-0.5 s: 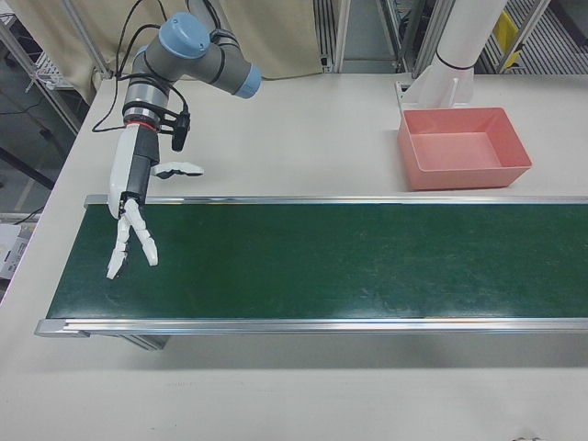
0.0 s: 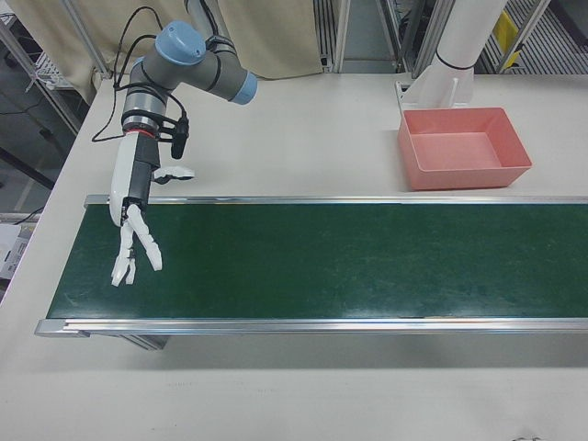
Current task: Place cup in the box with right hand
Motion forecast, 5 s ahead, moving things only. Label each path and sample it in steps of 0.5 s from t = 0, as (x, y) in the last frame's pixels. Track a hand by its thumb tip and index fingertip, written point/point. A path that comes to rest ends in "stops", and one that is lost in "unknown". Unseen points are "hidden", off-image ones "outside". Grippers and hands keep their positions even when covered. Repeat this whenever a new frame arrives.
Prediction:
blue plastic cup: hidden hidden hidden hidden hidden hidden hidden hidden (586, 242) (557, 242) (521, 242)
five-fingered robot hand: (193, 175)/(158, 268) (208, 191)/(168, 275) (223, 207)/(177, 282) (237, 215)/(189, 290) (250, 212)/(204, 300) (255, 207)/(214, 296) (254, 207)/(214, 295) (251, 210)/(210, 297) (248, 213)/(206, 298) (251, 215)/(211, 301) (256, 218)/(218, 304)

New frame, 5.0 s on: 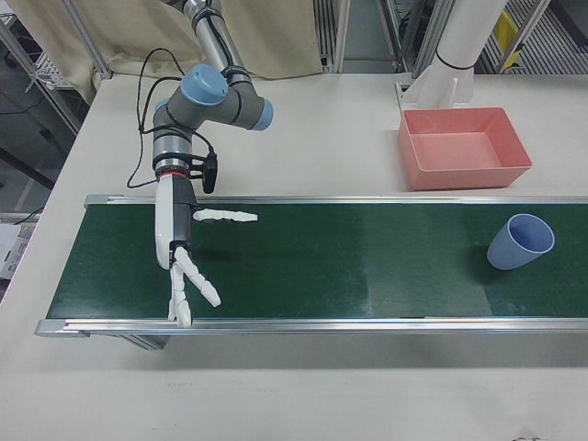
blue plastic cup: (520, 242) (474, 241) (427, 241) (382, 241) (335, 241) (285, 241) (257, 241) (242, 239) (262, 228) (357, 175) (448, 113)
five-fingered robot hand: (256, 218)/(218, 304) (255, 212)/(218, 297) (253, 206)/(218, 290) (254, 204)/(221, 287) (258, 206)/(225, 288) (261, 209)/(229, 288) (263, 223)/(241, 284) (269, 232)/(256, 278) (286, 217)/(282, 267) (366, 155)/(391, 211) (452, 100)/(490, 139)

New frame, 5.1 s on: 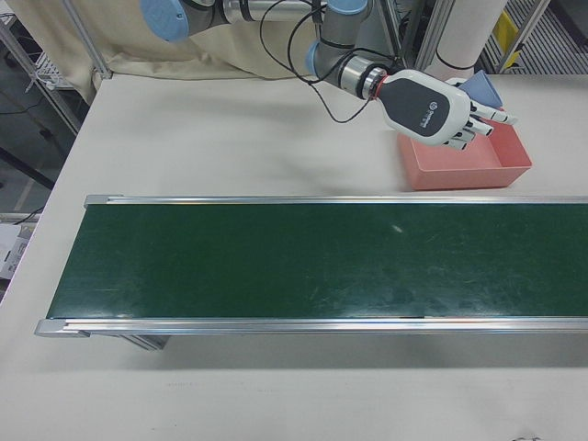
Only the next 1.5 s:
blue plastic cup: (470, 97) (461, 120) (451, 143) (443, 161)

